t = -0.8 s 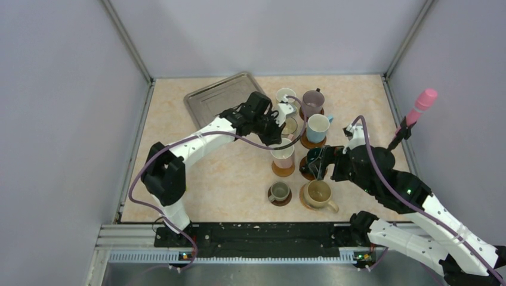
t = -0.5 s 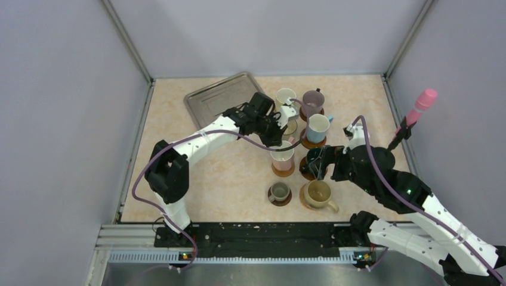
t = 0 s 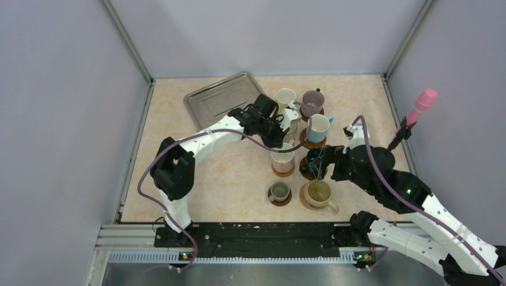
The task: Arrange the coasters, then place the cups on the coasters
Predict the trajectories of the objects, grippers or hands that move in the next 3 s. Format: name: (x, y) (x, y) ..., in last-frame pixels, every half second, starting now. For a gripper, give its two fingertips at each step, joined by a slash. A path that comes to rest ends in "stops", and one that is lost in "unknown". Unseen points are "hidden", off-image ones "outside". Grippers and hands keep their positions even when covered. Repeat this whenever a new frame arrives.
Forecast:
robot's left gripper: (281, 146)/(282, 146) (281, 146)/(282, 147) (282, 145)/(283, 148) (283, 143)/(285, 147) (283, 143)/(286, 148) (277, 124)/(287, 137) (222, 109)/(247, 121)

